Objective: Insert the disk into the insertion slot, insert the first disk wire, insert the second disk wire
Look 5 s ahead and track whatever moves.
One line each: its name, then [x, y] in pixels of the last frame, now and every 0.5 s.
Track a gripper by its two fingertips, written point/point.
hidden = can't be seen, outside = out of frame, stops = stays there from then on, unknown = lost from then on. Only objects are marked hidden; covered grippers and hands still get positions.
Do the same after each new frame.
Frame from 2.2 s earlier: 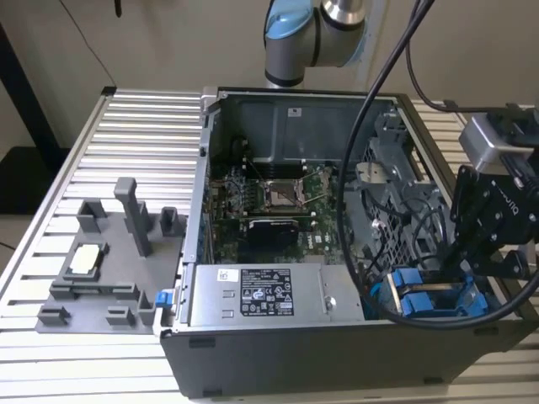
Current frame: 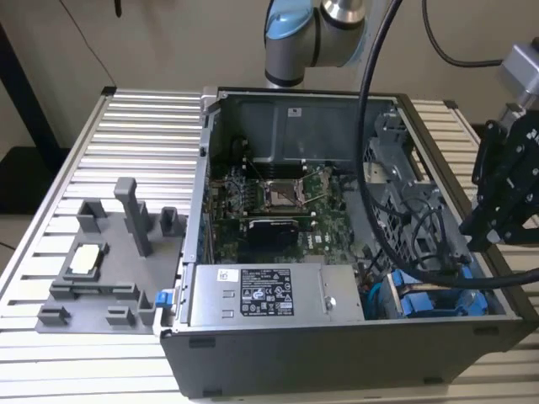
black two-finger gripper: [463, 229]/[476, 248] [465, 226]/[477, 246] [460, 222]/[472, 241] [451, 214]/[463, 233] [438, 201]/[450, 219] [429, 195]/[441, 213] [421, 193]/[433, 211] [413, 193]/[424, 211] [406, 194]/[417, 213] [402, 196]/[413, 214] [402, 197]/[413, 215]

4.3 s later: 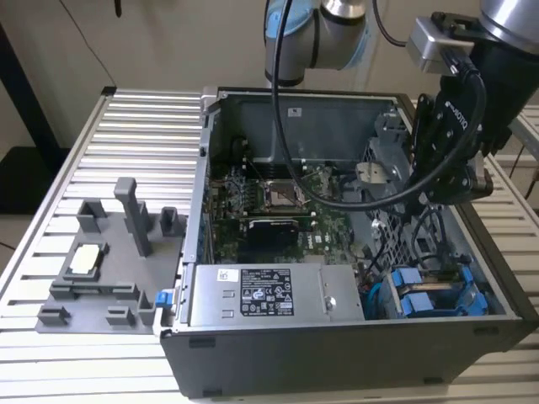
black two-finger gripper: [403, 195]/[413, 214] [402, 196]/[413, 215] [402, 197]/[413, 216] [402, 198]/[413, 217] [401, 200]/[412, 218] [400, 202]/[411, 220] [400, 204]/[409, 221] [399, 205]/[408, 222] [397, 207]/[407, 223] stops

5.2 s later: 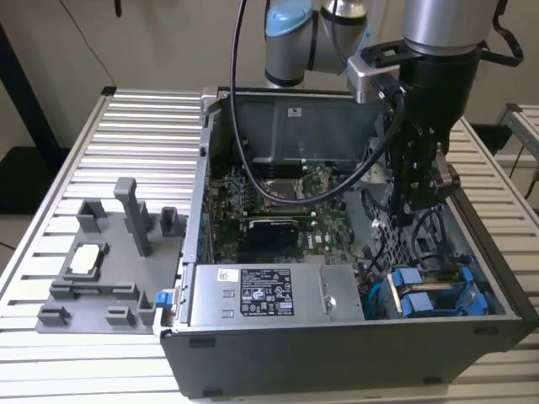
black two-finger gripper: [392, 209]/[403, 225] [392, 210]/[403, 226] [393, 211]/[404, 227] [393, 212]/[404, 227] [394, 214]/[404, 228] [396, 217]/[403, 229] stops

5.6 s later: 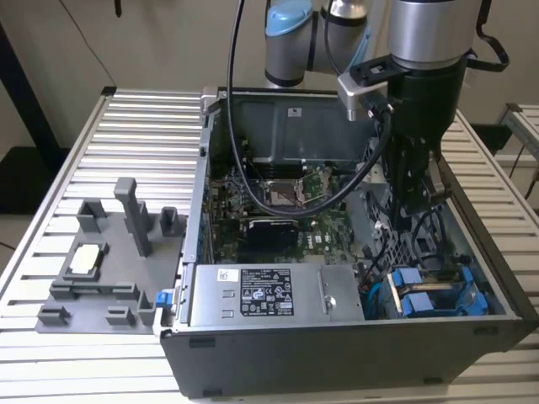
black two-finger gripper: [395, 222]/[401, 231] [395, 221]/[401, 230] [395, 219]/[401, 229] [394, 218]/[402, 229] [394, 216]/[402, 228] [396, 217]/[402, 228] [397, 217]/[404, 228] [396, 211]/[407, 226] stops

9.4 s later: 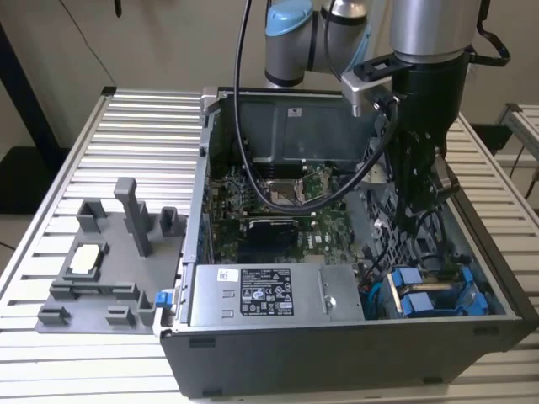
black disk cable with connector: [388, 213] [388, 213] [388, 213] [388, 214] [387, 213] [382, 211] [383, 212] [386, 214] [389, 217] [390, 220] [393, 223]
black two-finger gripper: [399, 222]/[407, 234] [399, 222]/[407, 235] [399, 222]/[408, 235] [398, 221]/[408, 236] [397, 221]/[407, 235] [395, 221]/[401, 230] [397, 223]/[402, 231] [399, 226]/[404, 234] [401, 230]/[406, 236] [404, 234]/[409, 241] [409, 239]/[414, 246]

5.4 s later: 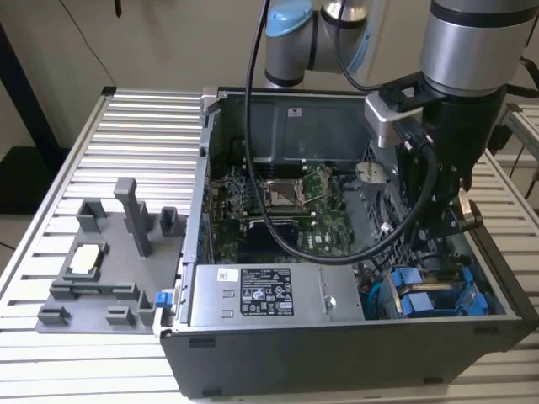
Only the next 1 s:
black two-finger gripper: [413, 243]/[418, 251] [417, 248]/[423, 256] [421, 252]/[427, 261]

